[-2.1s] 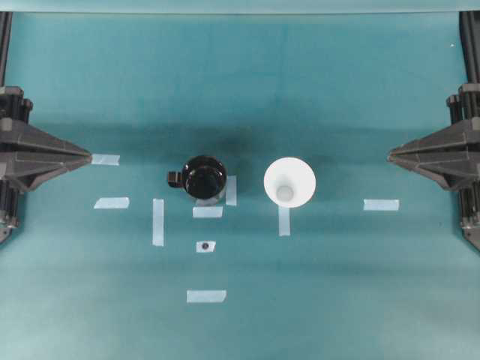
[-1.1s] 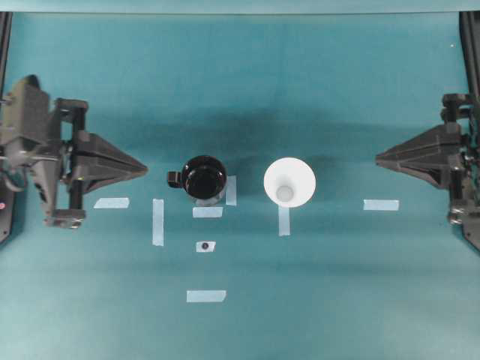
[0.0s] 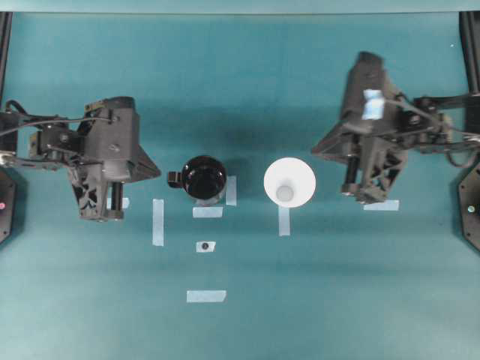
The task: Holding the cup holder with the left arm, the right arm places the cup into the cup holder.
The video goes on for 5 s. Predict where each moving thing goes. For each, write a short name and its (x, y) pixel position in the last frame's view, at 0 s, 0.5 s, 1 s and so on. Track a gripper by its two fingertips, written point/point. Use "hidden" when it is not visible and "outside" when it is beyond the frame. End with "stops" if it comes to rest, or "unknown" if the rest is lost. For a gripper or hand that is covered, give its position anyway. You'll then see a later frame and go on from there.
robot's left gripper: (162, 171)/(162, 173) (165, 165)/(165, 167) (165, 168)/(165, 170) (170, 144)/(165, 196) (171, 149)/(167, 199) (175, 154)/(170, 202) (186, 156)/(182, 203) (185, 157)/(182, 202) (184, 157)/(182, 202) (183, 168)/(183, 193) (183, 175)/(183, 186)
robot's right gripper: (316, 154)/(316, 153) (300, 156)/(300, 155) (293, 165)/(296, 148) (291, 175)/(297, 126) (286, 169)/(293, 122) (289, 177)/(294, 131) (290, 183)/(295, 137) (291, 185)/(295, 139) (291, 186)/(296, 141) (292, 181)/(296, 148) (290, 170)/(291, 164)

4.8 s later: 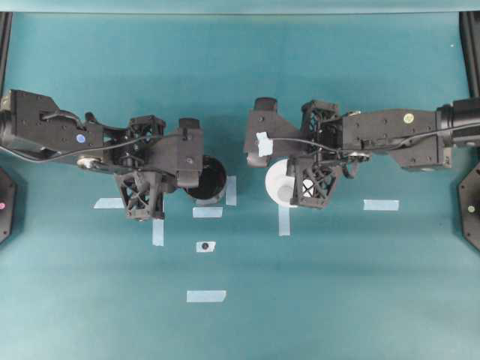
black cup holder with handle: (203, 179) (204, 179) (206, 179) (213, 180) (224, 181) (241, 182) (259, 180) (259, 180) (260, 180) (260, 181) (257, 184)
white paper cup: (290, 183) (290, 185) (291, 188) (294, 182) (299, 172) (296, 155) (287, 148) (277, 165) (277, 174) (271, 177) (269, 180)
robot's left gripper: (183, 175)/(183, 186) (183, 175)/(183, 186) (184, 175)/(184, 185) (190, 177)/(189, 188) (202, 175)/(202, 187) (218, 177)/(217, 189) (237, 173)/(236, 185) stops
robot's right gripper: (291, 169)/(292, 163) (290, 170)/(291, 165) (289, 171)/(290, 169) (290, 165)/(290, 163) (300, 153)/(300, 151) (298, 135)/(298, 133) (290, 128)/(290, 126) (278, 145)/(278, 144) (275, 156)/(276, 154) (271, 159)/(271, 157) (269, 163)/(269, 162)

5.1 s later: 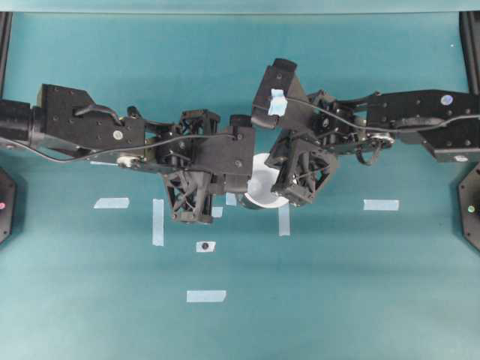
white paper cup: (269, 181) (268, 181) (267, 180) (267, 180) (269, 183) (266, 184) (261, 187) stops
robot's left gripper: (238, 174)/(237, 185) (238, 174)/(237, 186) (238, 174)/(237, 185) (239, 173)/(238, 185) (243, 178)/(243, 190) (242, 179)/(241, 191) (237, 184)/(237, 195) (237, 184)/(236, 195) (236, 174)/(236, 205) (236, 169)/(236, 210) (235, 166)/(235, 208)
robot's right gripper: (269, 164)/(269, 162) (268, 162)/(269, 161) (265, 165)/(268, 157) (259, 181)/(274, 143) (272, 176)/(287, 136) (299, 172)/(315, 133) (305, 169)/(320, 131) stops

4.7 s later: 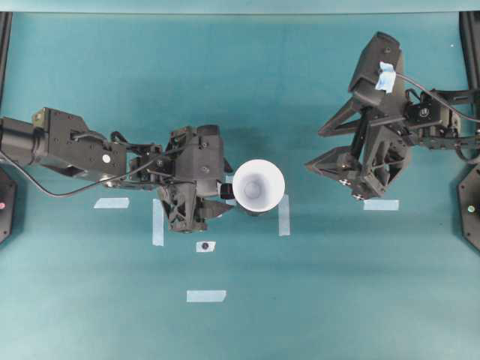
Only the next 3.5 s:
robot's left gripper: (235, 169)/(235, 210) (229, 163)/(229, 206) (215, 155)/(214, 201) (205, 150)/(203, 197) (193, 147)/(191, 195) stops
robot's right gripper: (307, 170)/(322, 132) (309, 172)/(324, 133) (316, 172)/(329, 133) (327, 172)/(338, 132) (339, 173)/(349, 133) stops

